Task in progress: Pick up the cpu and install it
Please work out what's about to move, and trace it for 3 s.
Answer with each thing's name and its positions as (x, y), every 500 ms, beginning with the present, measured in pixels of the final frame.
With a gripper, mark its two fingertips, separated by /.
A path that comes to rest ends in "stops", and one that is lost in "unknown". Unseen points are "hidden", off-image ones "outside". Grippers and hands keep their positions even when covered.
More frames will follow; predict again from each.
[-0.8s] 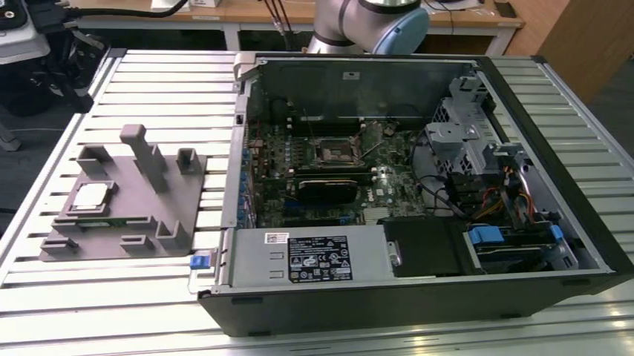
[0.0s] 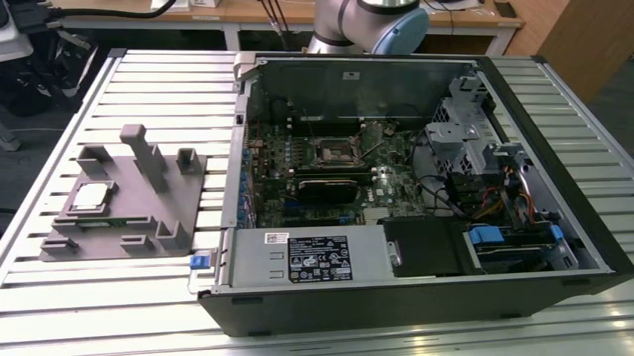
gripper: (82, 117)/(80, 117) (76, 118)/(74, 118) (70, 118)/(68, 118) (64, 118)/(62, 118) (58, 119)/(56, 118) (47, 119)/(45, 119) (40, 119)/(38, 119)

